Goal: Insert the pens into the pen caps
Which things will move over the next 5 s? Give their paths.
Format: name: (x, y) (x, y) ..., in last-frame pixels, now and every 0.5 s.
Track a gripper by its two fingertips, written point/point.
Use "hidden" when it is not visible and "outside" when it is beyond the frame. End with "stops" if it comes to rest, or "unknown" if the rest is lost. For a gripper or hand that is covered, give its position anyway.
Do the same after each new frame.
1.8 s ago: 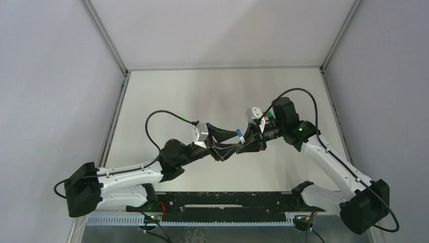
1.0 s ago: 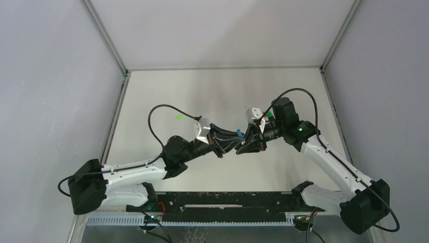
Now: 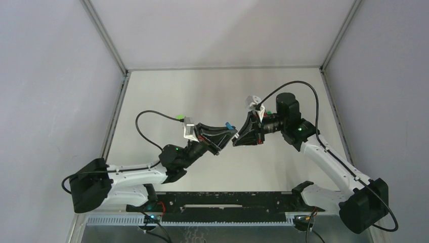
white marker with blue cap: (235, 135) (236, 136) (236, 136) (235, 136) (235, 136) (235, 136) (237, 136) (239, 140) (246, 143) (251, 144) (252, 145)
robot's left gripper: (233, 127)/(234, 129) (230, 128)/(234, 134) (216, 128)/(223, 144) (224, 119)/(230, 128) (229, 123)/(233, 128) (232, 126)/(232, 127) (231, 126)/(232, 126) (237, 128)/(238, 129) (248, 134)/(249, 134) (241, 142)/(242, 142) (244, 138)/(245, 138)
robot's right gripper: (232, 143)/(232, 141) (233, 144)/(233, 143) (233, 145)/(233, 145) (233, 146)/(233, 145) (233, 146)/(233, 145) (233, 146)/(233, 145) (234, 142)/(234, 142) (238, 144)/(238, 143) (241, 150)/(241, 150) (244, 154)/(244, 154) (244, 150)/(244, 150)

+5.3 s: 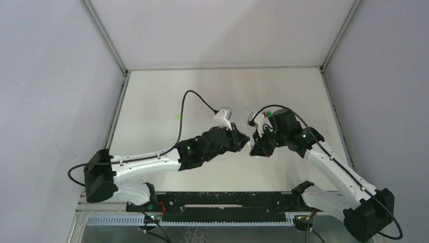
white marker with blue cap: (252, 145) (246, 144) (241, 130) (240, 134) (240, 139) (240, 142) (240, 141) (240, 136) stops
robot's left gripper: (247, 141)/(249, 141) (245, 140)/(246, 141) (238, 166)/(242, 168) (223, 156)/(233, 167) (224, 135)/(235, 150) (231, 133)/(239, 144) (239, 137)/(240, 139) (237, 131)/(237, 131) (237, 129)/(237, 129) (224, 131)/(231, 142) (216, 117)/(225, 124)
robot's right gripper: (250, 150)/(251, 150) (245, 152)/(246, 151) (238, 136)/(238, 135) (237, 140)/(237, 139) (237, 147)/(236, 146) (236, 148)/(236, 147) (236, 148)/(236, 147) (236, 150)/(234, 140) (233, 143)/(232, 141) stops

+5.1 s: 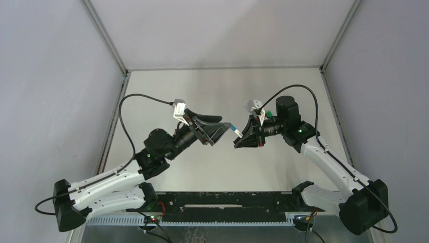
white marker with blue cap: (239, 134) (239, 134) (240, 137) (243, 142) (243, 144) (241, 138) (242, 130) hidden (265, 125) stops
robot's left gripper: (221, 117)/(229, 123) (233, 120)/(235, 121) (235, 124)/(235, 124) (238, 135)/(239, 135) (243, 131)/(243, 131) (220, 139)/(227, 141) (205, 145)/(216, 152) stops
robot's right gripper: (234, 145)/(234, 143) (234, 145)/(234, 143) (235, 144)/(236, 143) (240, 155)/(239, 153) (242, 153)/(243, 151) (237, 143)/(237, 141) (242, 133)/(243, 130) (261, 129)/(262, 128) (266, 130)/(269, 129) (264, 130)/(269, 128) (254, 118)/(260, 113)

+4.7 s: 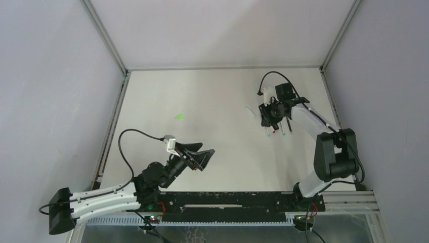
thin white pen: (251, 112) (251, 112) (251, 112) (251, 112) (251, 113) (244, 128) (235, 142) stops
robot's left gripper: (202, 144)/(213, 150) (199, 144)/(213, 148) (196, 143)/(211, 147) (196, 143)/(211, 147) (199, 144)/(212, 147) (190, 134)/(202, 132) (175, 108)/(192, 110) (178, 115)/(186, 122) (177, 115)/(182, 120) (180, 112)/(185, 116) (178, 115)/(182, 118)
robot's right gripper: (262, 125)/(267, 122) (250, 109)/(256, 105) (251, 114)/(256, 111) (251, 113)/(254, 111) (251, 113)/(251, 113) (244, 127)/(244, 127) (236, 143)/(236, 143) stops

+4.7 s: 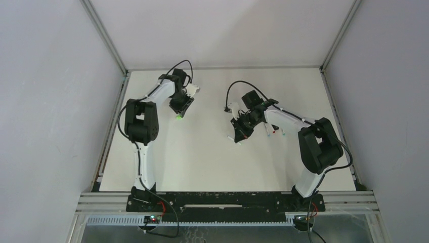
thin white pen: (235, 140) (234, 140) (233, 138) (234, 138) (234, 137) (234, 136) (234, 136) (234, 136) (234, 135) (239, 129) (240, 130)
bright green pen cap: (180, 117) (180, 117) (180, 117) (181, 119) (182, 121) (182, 122) (182, 121) (182, 121) (192, 131) (200, 142) (200, 141)
robot's left gripper: (179, 114)/(183, 117) (178, 112)/(183, 115) (174, 91)/(175, 91) (176, 110)/(176, 110) (186, 119)/(186, 119) (188, 134)/(188, 134) (177, 118)/(183, 117) (179, 121)/(184, 119) (190, 127)/(191, 127) (204, 140)/(205, 142) (197, 123)/(209, 134)
robot's right gripper: (236, 141)/(236, 141) (236, 141)/(236, 141) (235, 138)/(235, 138) (235, 138)/(235, 138) (236, 137)/(236, 137) (235, 136)/(235, 136) (235, 136)/(235, 136) (235, 136)/(235, 136) (235, 135)/(235, 135) (240, 130)/(240, 130) (241, 129)/(241, 129)

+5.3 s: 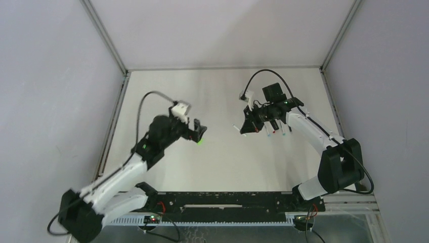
robot's left gripper: (190, 118)/(206, 127) (216, 130)/(222, 133) (230, 124)/(231, 125) (233, 127)/(233, 127) (234, 127)/(234, 127) (234, 122)/(234, 122) (221, 124)/(224, 125) (202, 142)/(202, 142) (199, 148)/(199, 148) (202, 146)/(202, 146) (197, 138)/(197, 138)
robot's right gripper: (241, 131)/(241, 131) (236, 134)/(236, 134) (235, 136)/(235, 136) (235, 136)/(235, 136) (234, 141)/(234, 137) (232, 139)/(232, 139) (234, 140)/(234, 139) (238, 139)/(238, 138) stops

